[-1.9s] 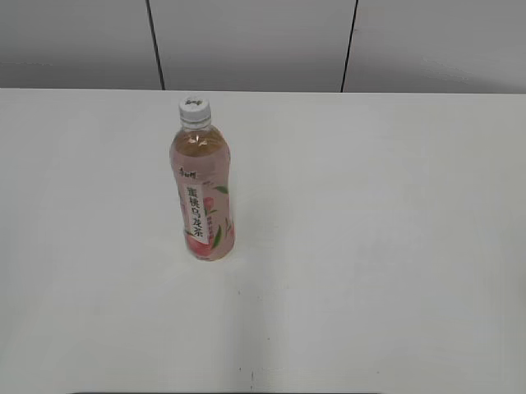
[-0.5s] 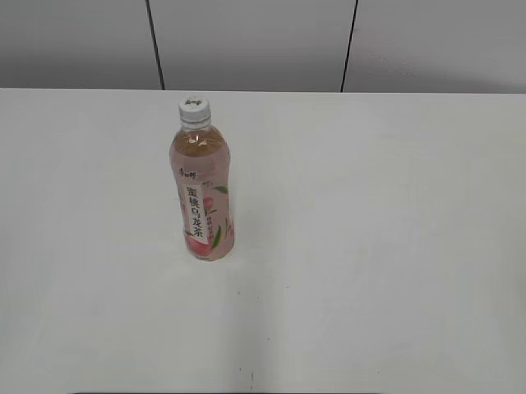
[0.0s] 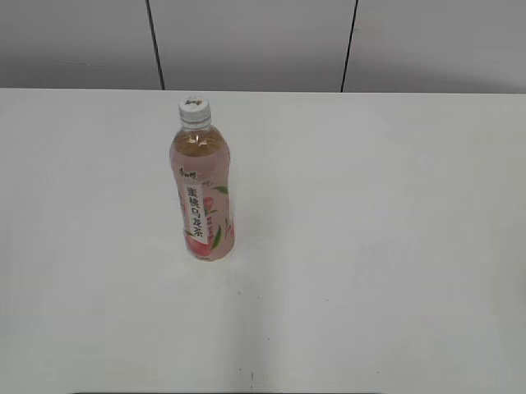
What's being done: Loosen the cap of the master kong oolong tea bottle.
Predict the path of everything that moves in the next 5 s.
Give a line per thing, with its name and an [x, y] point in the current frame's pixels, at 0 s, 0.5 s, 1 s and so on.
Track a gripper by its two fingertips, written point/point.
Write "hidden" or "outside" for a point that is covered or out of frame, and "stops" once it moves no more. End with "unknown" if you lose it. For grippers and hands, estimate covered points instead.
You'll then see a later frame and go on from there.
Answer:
robot's left gripper: outside outside outside outside outside [1, 46]/[44, 51] [11, 97]/[56, 112] [83, 107]/[127, 136] [126, 161]/[161, 190] [155, 180]/[186, 209] [170, 174]/[199, 201]

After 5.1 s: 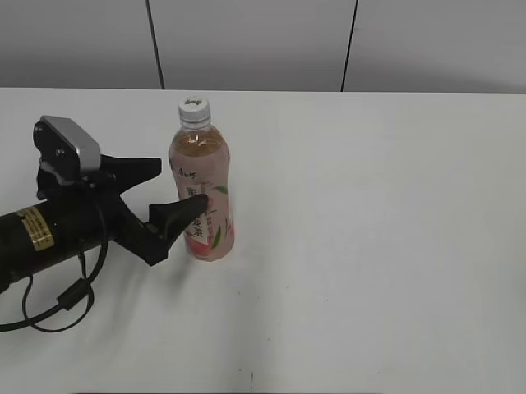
pink oolong tea bottle: [203, 188] [203, 188] [203, 188] [203, 188] [203, 188] [203, 188] [201, 186] [201, 186] [203, 189] [211, 195] [216, 200]
white bottle cap: [195, 109] [195, 109] [195, 109] [195, 109] [195, 109] [195, 109] [189, 106] [189, 107] [192, 110] [203, 117] [210, 122]
robot's left gripper: [172, 169]/[201, 195] [187, 173]/[214, 199] [206, 185]/[233, 210] [202, 176]/[231, 198] [201, 171]/[230, 194] [200, 163]/[230, 186] [206, 167]/[226, 183] [207, 167]/[226, 183] [212, 171]/[231, 188] [222, 179]/[239, 199] [226, 183]/[242, 204]
robot's right gripper: outside outside outside outside outside outside outside outside outside outside [516, 171]/outside

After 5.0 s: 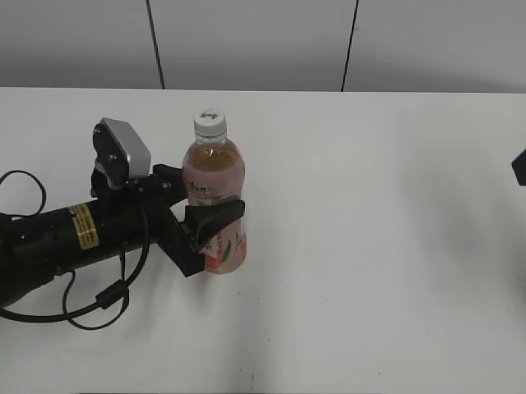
white bottle cap: [210, 122] [210, 122] [210, 122] [210, 122] [210, 122] [210, 122] [210, 123] [208, 126] [195, 132] [205, 128] [213, 129]
robot's right gripper: [523, 173]/outside [415, 123]/[442, 118] [253, 86]/[281, 81] [195, 109]/[229, 100] [194, 116]/[236, 103] [192, 131]/[234, 119] [199, 130]/[223, 122] [201, 136]/[213, 119] [194, 146]/[183, 124] [215, 134]/[193, 116] [233, 135]/[209, 119]

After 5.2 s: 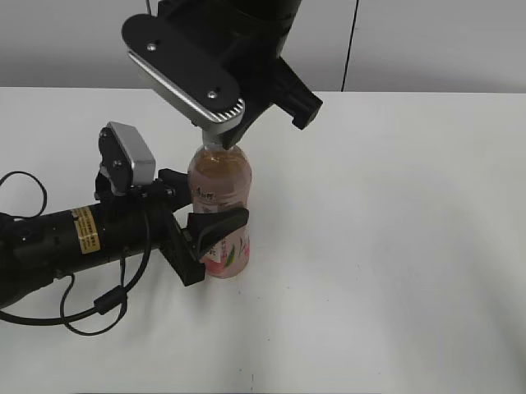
white bottle cap: [216, 130] [214, 125] [214, 125] [214, 125] [213, 124] [213, 123] [212, 123] [212, 123] [210, 123] stops
robot's right gripper: [229, 138]/[203, 120] [207, 150]/[174, 112] [156, 51]/[193, 27] [200, 40]/[248, 30] [194, 100]/[239, 90] [189, 109]/[234, 99] [185, 126]/[230, 116] [192, 125]/[224, 117] [196, 128]/[218, 118] [202, 134]/[207, 114] [209, 136]/[194, 115]

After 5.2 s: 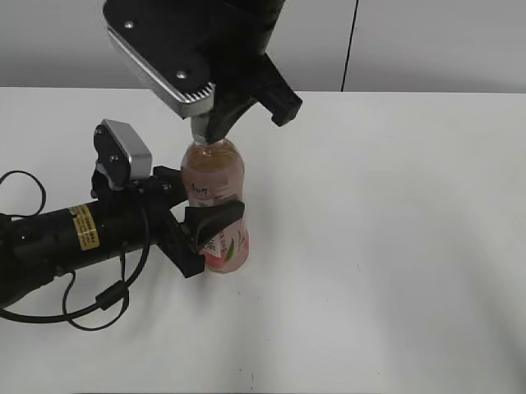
white bottle cap: [206, 124] [209, 111] [211, 99] hidden hidden [376, 61] [474, 234] [456, 261] [454, 270] stops
robot's left gripper: [225, 183]/[241, 204] [225, 183]/[241, 203] [226, 184]/[242, 204] [226, 184]/[242, 205] [226, 184]/[242, 205] [225, 184]/[241, 204] [225, 183]/[241, 203] [225, 183]/[241, 203] [224, 182]/[241, 203] [218, 175]/[241, 201] [212, 186]/[238, 214]
robot's right gripper: [213, 134]/[192, 116] [221, 128]/[194, 116] [224, 112]/[197, 99] [239, 98]/[218, 79] [265, 81]/[273, 61] [360, 67]/[381, 60] [457, 238]/[478, 233] [442, 264]/[468, 260] [429, 264]/[470, 258] stops

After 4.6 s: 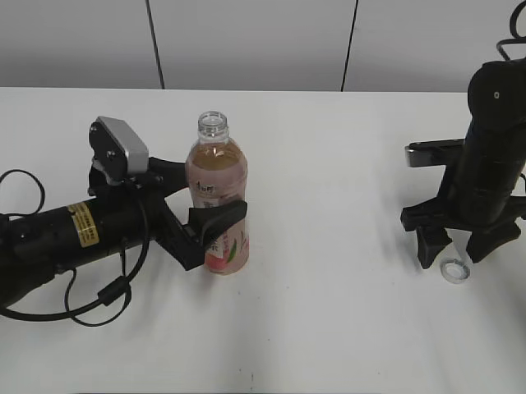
robot's left gripper: [217, 175]/[241, 201] [210, 189]/[235, 217] [201, 193]/[228, 221] [163, 193]/[193, 219] [89, 121]/[129, 139] [1, 136]/[51, 131] [21, 166]/[40, 165] outside outside stops
robot's right gripper: [427, 264]/[469, 258] [428, 265]/[469, 259] [429, 267]/[470, 261] [432, 268]/[473, 261] [432, 261]/[473, 253] [432, 260]/[472, 252] [435, 267]/[476, 259] [475, 256]/[522, 247] outside outside outside

